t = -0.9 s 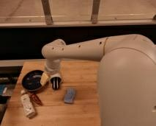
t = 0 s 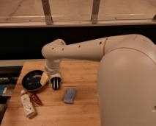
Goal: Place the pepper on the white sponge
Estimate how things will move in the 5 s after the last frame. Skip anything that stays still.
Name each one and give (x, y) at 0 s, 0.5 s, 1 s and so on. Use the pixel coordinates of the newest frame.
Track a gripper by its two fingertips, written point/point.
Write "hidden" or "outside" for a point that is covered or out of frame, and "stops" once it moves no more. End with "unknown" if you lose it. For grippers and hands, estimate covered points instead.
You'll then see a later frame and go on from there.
white plastic bottle: (28, 105) (28, 105) (28, 105) (28, 105) (28, 105) (28, 105) (28, 105) (28, 105) (28, 105) (25, 105) (23, 105)
robot's right gripper: (44, 85)/(58, 75) (44, 85)/(58, 75) (44, 85)/(58, 75) (38, 88)/(52, 76) (27, 97)/(39, 83) (28, 98)/(40, 84) (29, 99)/(41, 85) (32, 104)/(44, 91) (33, 105)/(45, 92) (32, 106)/(44, 94) (31, 107)/(43, 95)

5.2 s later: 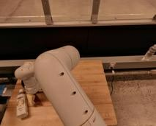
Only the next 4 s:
red pepper: (36, 99) (37, 98) (41, 97) (51, 95) (67, 99) (75, 100) (74, 99) (72, 98) (70, 97)
robot's right gripper: (33, 106)/(42, 96) (36, 102)/(38, 100) (38, 98)/(39, 98) (49, 96)/(50, 95) (67, 99)/(68, 98) (76, 99)/(77, 99) (71, 98)/(71, 98) (68, 99)/(71, 97) (63, 100)/(74, 95)

